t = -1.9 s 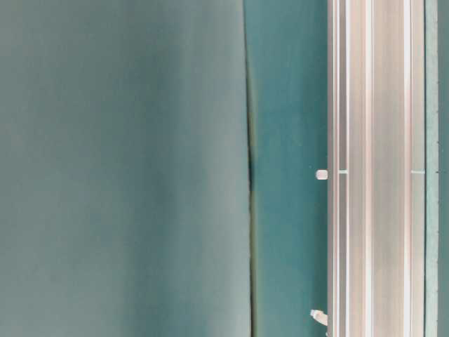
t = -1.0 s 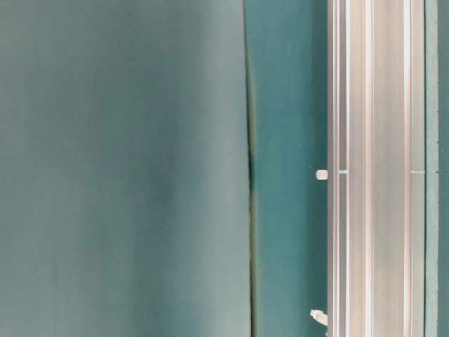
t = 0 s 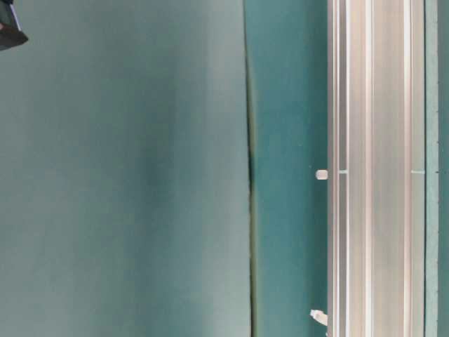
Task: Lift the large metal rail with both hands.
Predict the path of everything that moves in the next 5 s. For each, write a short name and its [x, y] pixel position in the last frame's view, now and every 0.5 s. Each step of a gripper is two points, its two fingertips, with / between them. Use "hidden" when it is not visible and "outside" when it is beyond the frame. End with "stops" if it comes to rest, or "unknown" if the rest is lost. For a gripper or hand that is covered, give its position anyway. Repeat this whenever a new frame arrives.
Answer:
large metal rail: [376, 172] [376, 172] [376, 172] [376, 172] [376, 172] [376, 172] [376, 172] [345, 165] [201, 178] [55, 182] hidden

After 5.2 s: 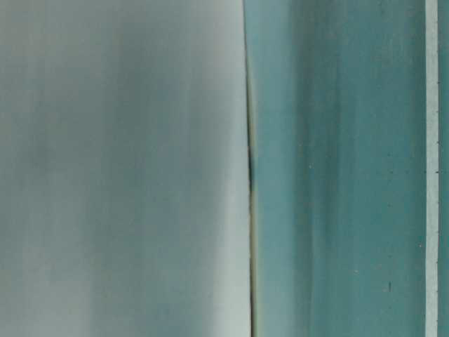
large metal rail: hidden hidden hidden [59, 178] [178, 177] [288, 184] [339, 179] [364, 173] [375, 173] stops
right gripper: outside outside outside outside [210, 0]/[200, 7] [309, 0]/[281, 16] [361, 0]/[337, 16] [377, 0]/[359, 12] [382, 0]/[367, 11] stops

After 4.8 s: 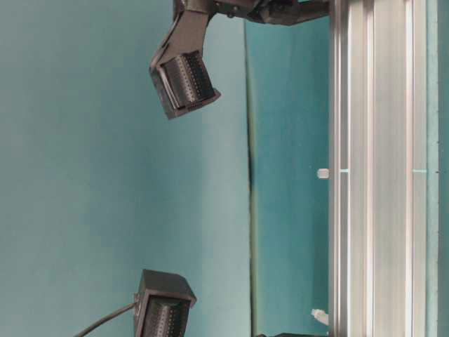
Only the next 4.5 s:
right gripper: [382, 0]/[368, 9] [379, 0]/[368, 12] [376, 0]/[367, 15] [293, 0]/[291, 13] [194, 0]/[202, 10] [137, 0]/[151, 3] outside outside outside outside

